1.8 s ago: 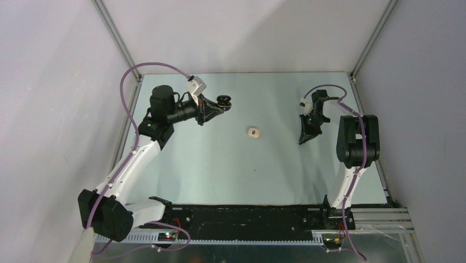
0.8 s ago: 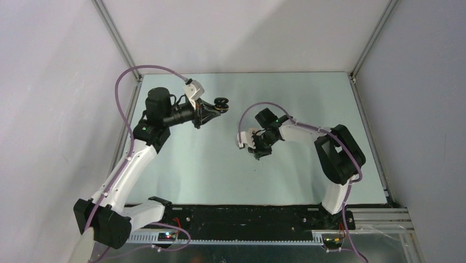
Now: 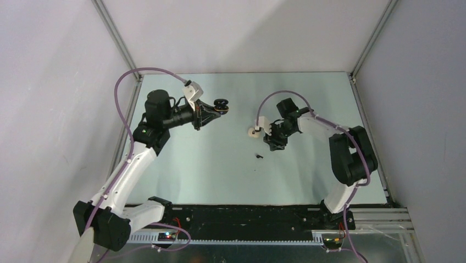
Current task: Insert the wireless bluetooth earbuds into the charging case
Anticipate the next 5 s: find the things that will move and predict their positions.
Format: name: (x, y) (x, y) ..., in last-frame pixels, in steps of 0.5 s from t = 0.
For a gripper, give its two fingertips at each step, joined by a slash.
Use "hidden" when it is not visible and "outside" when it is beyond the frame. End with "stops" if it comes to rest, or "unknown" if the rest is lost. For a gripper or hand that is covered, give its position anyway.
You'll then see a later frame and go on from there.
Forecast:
black charging case: (221, 106) (219, 108) (219, 108) (218, 108) (218, 108) (218, 108) (218, 108) (223, 105) (236, 99) (237, 98) (234, 96)
robot's left gripper: (219, 112)/(219, 113) (218, 113)/(219, 114) (217, 114)/(217, 115) (216, 114)/(217, 115) (216, 114)/(217, 115) (216, 114)/(217, 115) (216, 114)/(217, 115) (220, 114)/(220, 115) (235, 104)/(236, 105) stops
robot's right gripper: (270, 150)/(271, 143) (259, 158)/(258, 153) (255, 155)/(256, 151) (257, 155)/(257, 152) (259, 158)/(259, 155) (258, 158)/(259, 155) (257, 157)/(258, 155) (260, 142)/(260, 141) (251, 97)/(251, 96) (236, 94)/(236, 93) (233, 92)/(233, 91)

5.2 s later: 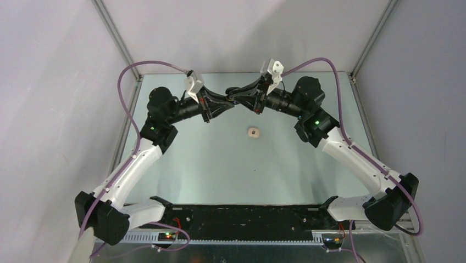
robot's left gripper: (233, 102)/(234, 103) (233, 101)/(233, 102) (232, 101)/(233, 102) (231, 101)/(231, 102) (229, 102)/(230, 103) (230, 105)/(230, 106) (230, 111)/(230, 112) (228, 108)/(229, 109) stops
robot's right gripper: (230, 94)/(231, 93) (228, 93)/(228, 92) (226, 93)/(226, 92) (226, 93)/(227, 92) (225, 94)/(226, 93) (228, 94)/(228, 92) (222, 98)/(222, 97) (223, 99)/(223, 98) stops

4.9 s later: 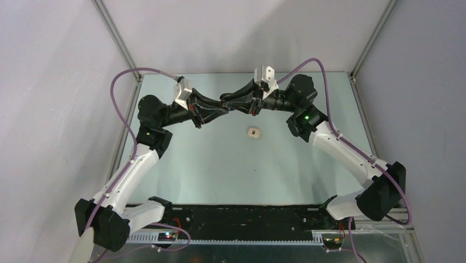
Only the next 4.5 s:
black charging case: (228, 102) (227, 101) (228, 100) (229, 101) (230, 102) (231, 105) (230, 104) (222, 118) (224, 127) (226, 134)
robot's left gripper: (227, 107)/(228, 108) (227, 106)/(227, 107) (226, 105)/(227, 106) (228, 107)/(228, 108) (229, 108)/(229, 109) (230, 108)/(230, 109) (228, 107)/(229, 108) (221, 121)/(221, 121) (226, 136)/(227, 136) (200, 122)/(217, 120)
robot's right gripper: (223, 101)/(223, 98) (223, 104)/(224, 97) (226, 92)/(227, 73) (239, 108)/(239, 90) (234, 113)/(234, 95) (232, 114)/(232, 96) (245, 113)/(248, 97) (281, 118)/(297, 109) (295, 117)/(315, 115) (300, 114)/(321, 112)

